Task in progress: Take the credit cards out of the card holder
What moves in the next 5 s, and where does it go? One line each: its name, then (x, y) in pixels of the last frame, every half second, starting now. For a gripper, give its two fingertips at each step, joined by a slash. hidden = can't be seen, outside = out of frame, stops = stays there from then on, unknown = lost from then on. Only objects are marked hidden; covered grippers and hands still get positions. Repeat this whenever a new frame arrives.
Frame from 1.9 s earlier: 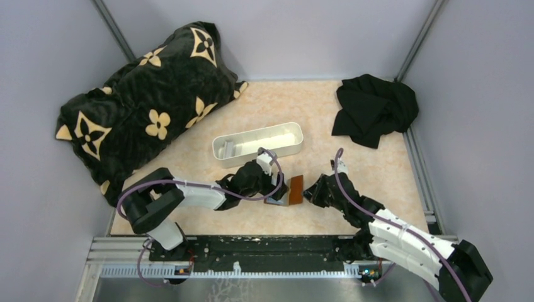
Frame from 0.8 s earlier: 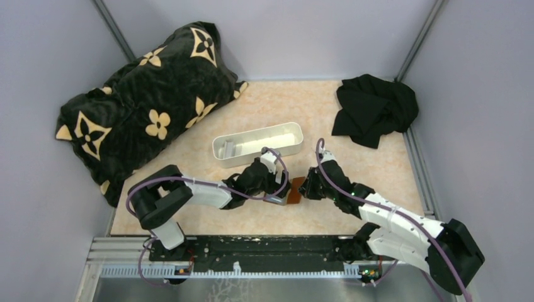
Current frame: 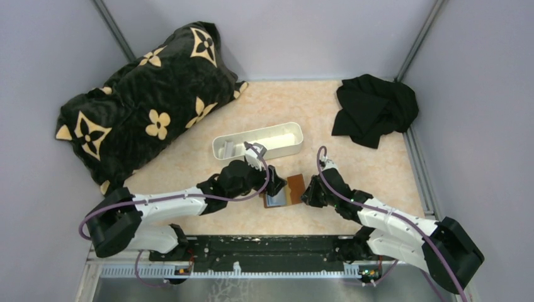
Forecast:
brown leather card holder: (285, 191) (285, 192) (288, 188) (291, 185) (292, 185) (291, 185) (289, 184) (294, 183) (297, 184) (300, 186) (302, 187)
robot's left gripper: (271, 174)/(286, 181) (268, 196)/(282, 199) (273, 193)/(287, 197) (285, 183)/(299, 188) (298, 179)/(312, 185) (293, 180)/(307, 185) (277, 177)/(291, 182) (280, 184)/(294, 189) (284, 180)/(298, 185) (296, 177)/(308, 183) (303, 183)/(314, 188)
robot's right gripper: (301, 197)/(301, 197) (302, 201)/(302, 201) (303, 202)/(303, 202) (302, 202)/(302, 202) (304, 202)/(304, 202) (309, 194)/(310, 194) (296, 185)/(297, 185) (295, 176)/(296, 176) (319, 169)/(319, 169) (316, 179)/(316, 179) (317, 181)/(317, 181)

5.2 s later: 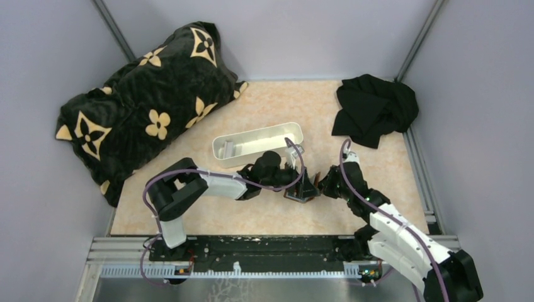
brown leather card holder: (303, 188) (314, 190) (315, 191) (313, 192) (305, 191) (300, 192) (300, 198) (300, 199) (300, 200) (298, 202) (296, 203)
robot's left gripper: (310, 187)/(320, 193) (317, 198)/(326, 204) (317, 195)/(326, 202) (313, 195)/(323, 202) (299, 191)/(308, 197) (298, 193)/(306, 197) (303, 199)/(303, 199) (296, 198)/(297, 199) (289, 204)/(292, 204) (292, 200)/(294, 200) (293, 198)/(300, 196)
robot's right gripper: (318, 184)/(318, 184) (334, 175)/(334, 175) (324, 178)/(324, 178) (316, 180)/(316, 180) (316, 189)/(316, 189) (314, 187)/(314, 187) (312, 186)/(312, 186) (314, 187)/(314, 187) (315, 190)/(315, 190) (315, 198)/(315, 198) (312, 199)/(312, 199)

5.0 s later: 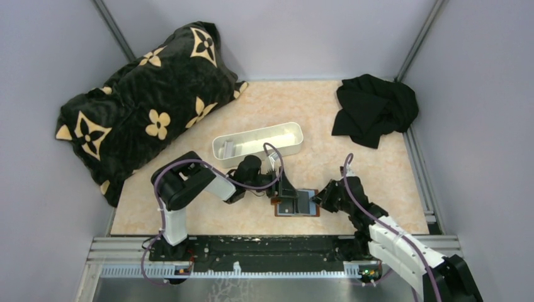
brown leather card holder: (296, 203) (296, 203) (296, 201) (295, 200) (295, 199) (295, 199) (297, 195) (299, 190) stops
glossy black credit card: (303, 202) (300, 203) (292, 201) (284, 192) (278, 176) (271, 170) (266, 169) (262, 167) (263, 164) stops
robot's left gripper: (293, 197)/(300, 196) (295, 200)/(295, 200) (290, 198)/(290, 198) (280, 185)/(280, 185) (275, 171)/(275, 171) (264, 167)/(264, 167) (260, 166)/(260, 166) (254, 167)/(254, 167) (256, 163)/(256, 163) stops
robot's right gripper: (311, 199)/(311, 199) (309, 201)/(309, 201) (308, 201)/(309, 201) (307, 198)/(307, 199) (310, 183)/(311, 183) (290, 196)/(290, 196) (298, 194)/(299, 194) (294, 177)/(294, 177) (287, 155)/(294, 155) (278, 164)/(283, 163) (271, 162)/(271, 162)

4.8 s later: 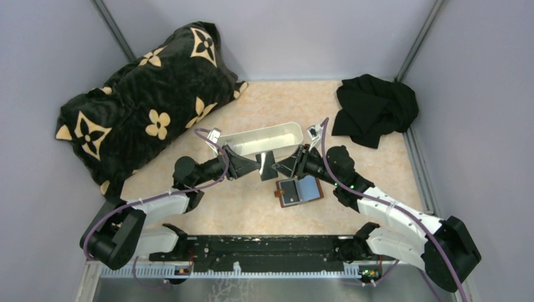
glossy black credit card: (267, 165) (265, 164) (255, 129) (248, 135) (243, 138) (244, 140) (240, 142) (242, 144) (242, 144) (241, 145) hidden
robot's left gripper: (260, 164)/(260, 164) (260, 163)/(260, 164) (234, 142)/(248, 144) (220, 151)/(238, 150) stops
robot's right gripper: (272, 165)/(276, 164) (269, 161)/(269, 161) (257, 126)/(257, 126) (246, 135)/(246, 135) (243, 135)/(243, 135) (245, 138)/(245, 138) (239, 136)/(239, 136) (242, 142)/(242, 142) (241, 139)/(241, 139) (242, 145)/(242, 145) (237, 147)/(237, 147)

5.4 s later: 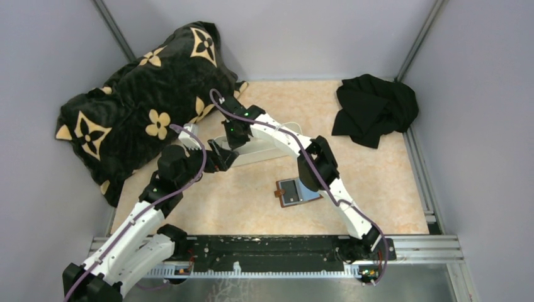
robot's left gripper: (221, 153)/(237, 152) (224, 155)/(240, 155) (225, 156)/(241, 156) (227, 156)/(242, 156) (227, 156)/(242, 156) (242, 161)/(255, 164) (278, 191)/(278, 191) (286, 194)/(286, 194) (287, 198)/(287, 198) (288, 196)/(288, 196) (285, 187)/(285, 187)
robot's right gripper: (231, 149)/(231, 149) (222, 156)/(227, 155) (220, 156)/(225, 155) (217, 154)/(222, 152) (229, 152)/(235, 151) (281, 144)/(284, 144) (298, 188)/(301, 188) (297, 193)/(301, 193) (295, 194)/(300, 194) (293, 193)/(296, 193) (301, 185)/(301, 185)

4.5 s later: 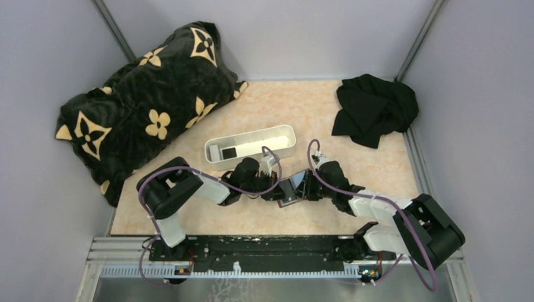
robot's left gripper: (288, 196)/(288, 196) (285, 186)/(285, 186) (275, 183)/(285, 187) (271, 183)/(283, 188) (270, 186)/(278, 187) (274, 192)/(280, 192) stops
robot's right gripper: (293, 193)/(296, 193) (302, 184)/(302, 184) (317, 183)/(317, 183) (312, 190)/(312, 190) (314, 181)/(314, 181) (308, 180)/(308, 180) (298, 185)/(301, 185) (287, 188)/(290, 189) stops

